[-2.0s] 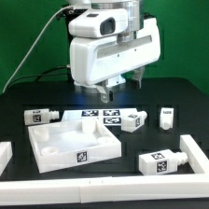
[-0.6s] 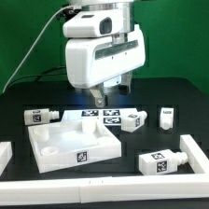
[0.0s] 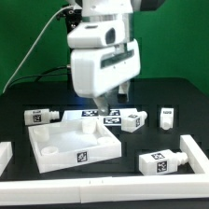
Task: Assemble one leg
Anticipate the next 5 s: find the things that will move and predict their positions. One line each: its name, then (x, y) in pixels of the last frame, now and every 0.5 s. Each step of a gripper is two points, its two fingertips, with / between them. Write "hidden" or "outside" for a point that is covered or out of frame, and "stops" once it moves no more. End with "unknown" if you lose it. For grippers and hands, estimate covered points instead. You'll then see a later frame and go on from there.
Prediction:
white table leg with tags: (162, 162) (162, 162) (162, 162) (162, 162) (162, 162) (163, 162) (164, 162) (163, 161) (156, 147) (143, 124) (131, 117)
gripper: (108, 114)/(122, 104) (142, 137)/(150, 123) (142, 138)/(150, 125) (161, 165)/(166, 149) (159, 166)/(164, 150) (161, 165)/(166, 149) (158, 163)/(163, 147) (158, 169)/(163, 153) (159, 164)/(162, 157) (133, 121)/(136, 116) (131, 120)/(135, 116)

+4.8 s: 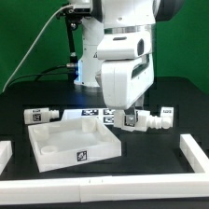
white table leg with tags: (136, 120) (124, 111) (112, 102) (106, 104) (102, 110) (102, 113) (103, 117) stops
gripper: (133, 122)/(137, 117) (107, 103)/(113, 100) (106, 101)/(112, 97) (101, 107)/(108, 103) (98, 110)/(106, 106) (97, 117)/(105, 113) (98, 118)/(105, 113) (92, 113)/(108, 103) (72, 99)/(92, 89) (70, 96)/(90, 86) (43, 109)/(68, 99)

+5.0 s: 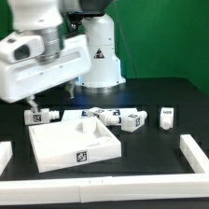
white square tabletop: (74, 144) (74, 144) (74, 144) (74, 144) (74, 144) (75, 143) (75, 143) (86, 143) (104, 147) (121, 150) (133, 153)
gripper: (43, 109)/(68, 99) (39, 112)/(64, 101) (29, 125)/(57, 114) (25, 128)/(54, 118) (13, 135)/(45, 127) (21, 139)/(53, 132) (26, 148)/(58, 140) (40, 145)/(46, 143) (62, 146)/(65, 146) (78, 148)/(81, 148) (77, 150)/(80, 149)

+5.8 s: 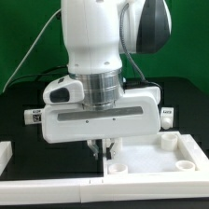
gripper: (103, 159)/(106, 159) (103, 159)/(106, 159) (88, 146)/(110, 144) (89, 125)/(123, 124) (102, 121)/(132, 124) (116, 112)/(145, 115) (114, 106)/(140, 109) (116, 107)/(142, 112) (119, 107)/(144, 112) (126, 108)/(149, 114) (125, 112)/(148, 118)

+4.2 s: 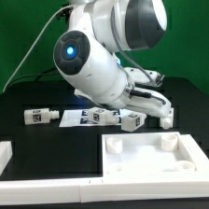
white table leg with tags: (134, 121) (134, 121) (134, 121) (134, 117) (137, 104) (139, 100) (148, 96) (159, 93) (167, 93) (170, 96) (171, 104)
gripper: (123, 108)/(148, 113) (125, 109)/(149, 114) (125, 113)/(147, 120) (131, 115)/(141, 118) (133, 98)/(144, 100) (138, 97)/(150, 97) (148, 94)/(162, 93) (150, 97)/(164, 95) (160, 96)/(177, 93) (160, 101)/(178, 99) (160, 104)/(178, 102)

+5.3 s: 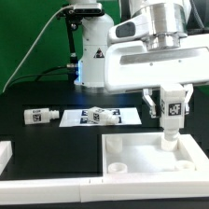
white table leg with tags: (172, 111) (177, 120) (182, 128) (187, 136) (187, 143) (186, 144) (184, 144) (183, 144) (183, 144) (183, 144) (186, 143)
gripper: (161, 118)/(179, 116) (173, 131)/(191, 130) (174, 136)/(192, 134) (177, 140)/(194, 138) (175, 147)/(192, 145) (176, 148)/(193, 147) (176, 149)/(193, 148) (170, 133)/outside (164, 134)/(205, 129) (167, 135)/(206, 131) (173, 137)/(199, 135)

